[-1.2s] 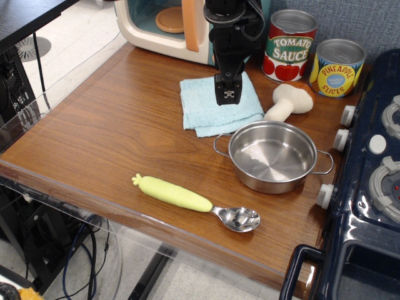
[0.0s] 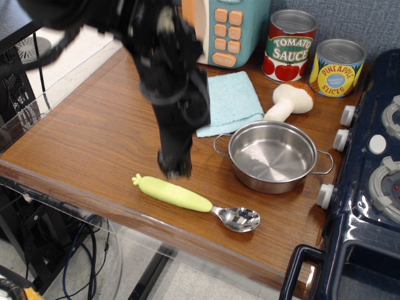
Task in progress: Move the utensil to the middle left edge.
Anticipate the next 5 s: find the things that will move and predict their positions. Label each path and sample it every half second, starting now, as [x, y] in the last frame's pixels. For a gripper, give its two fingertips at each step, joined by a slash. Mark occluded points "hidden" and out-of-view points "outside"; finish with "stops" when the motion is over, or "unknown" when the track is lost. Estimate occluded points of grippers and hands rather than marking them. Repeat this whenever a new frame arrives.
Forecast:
metal spoon with green handle: [195, 202] [195, 202] [195, 198] [195, 199] [184, 181] [151, 128] [115, 104] [102, 100] [96, 99] stops
black robot gripper: [174, 178]/[181, 141] [178, 203]/[187, 167] [184, 215]/[190, 189] [186, 217]/[189, 200] [175, 199]/[176, 182] [147, 144]/[143, 130] [119, 117]/[107, 107] [108, 111]/[92, 102] [102, 110]/[82, 99] [101, 108]/[72, 92] [103, 93]/[69, 76]

